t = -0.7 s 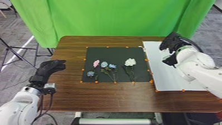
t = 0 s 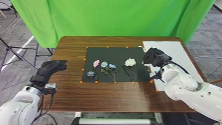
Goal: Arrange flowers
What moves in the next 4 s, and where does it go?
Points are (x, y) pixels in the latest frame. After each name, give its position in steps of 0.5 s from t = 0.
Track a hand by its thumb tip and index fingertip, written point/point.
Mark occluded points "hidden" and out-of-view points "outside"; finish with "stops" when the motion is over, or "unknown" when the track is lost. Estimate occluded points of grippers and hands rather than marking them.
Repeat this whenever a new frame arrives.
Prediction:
small white flower: (147, 64) (144, 69) (141, 73) (138, 76) stops
left robot hand: (66, 68)/(67, 65) (67, 68)/(67, 65) (68, 68)/(68, 65) (68, 68)/(69, 65) (68, 67)/(69, 64) (63, 61)/(63, 59) (65, 62)/(65, 60) (69, 69)/(68, 63) (71, 65)/(70, 61)
right robot hand: (146, 63)/(143, 62) (142, 66)/(140, 64) (138, 69)/(137, 67) (137, 69)/(135, 66) (146, 42)/(144, 39) (169, 35)/(178, 23) (167, 50)/(172, 43) (167, 55)/(170, 49) (165, 58)/(165, 54)

